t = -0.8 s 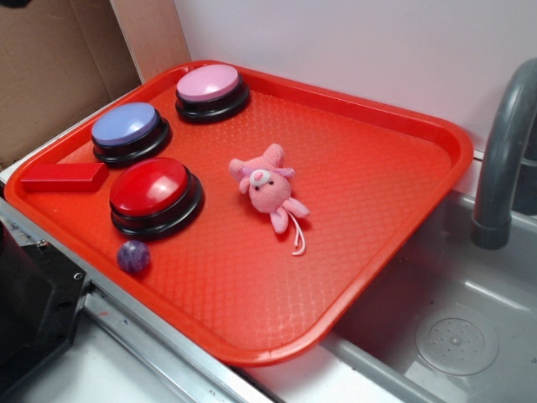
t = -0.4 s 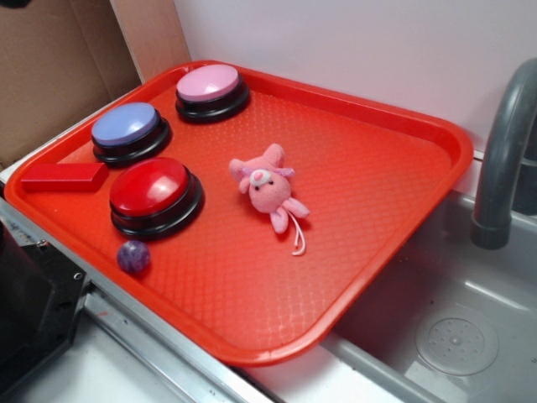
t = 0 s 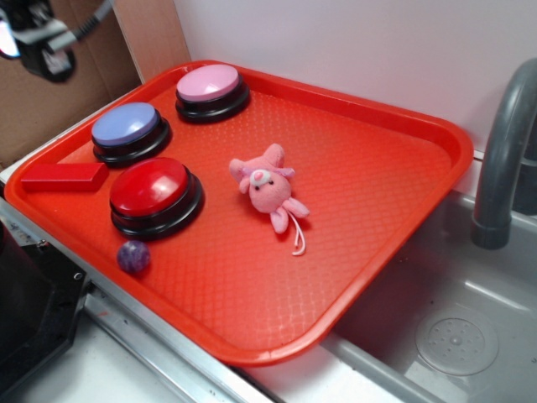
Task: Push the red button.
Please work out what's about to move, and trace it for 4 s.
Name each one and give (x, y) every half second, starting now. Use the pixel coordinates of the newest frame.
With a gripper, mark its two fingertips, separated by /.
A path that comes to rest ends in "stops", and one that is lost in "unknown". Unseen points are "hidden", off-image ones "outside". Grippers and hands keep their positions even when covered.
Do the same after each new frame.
robot's right gripper: (34, 52)/(66, 72) (117, 110)/(140, 142) (156, 155)/(179, 188) (142, 150)/(166, 182) (114, 95)/(139, 121) (102, 86)/(131, 112) (86, 77)/(116, 99) (84, 65)/(114, 86) (83, 58)/(114, 78)

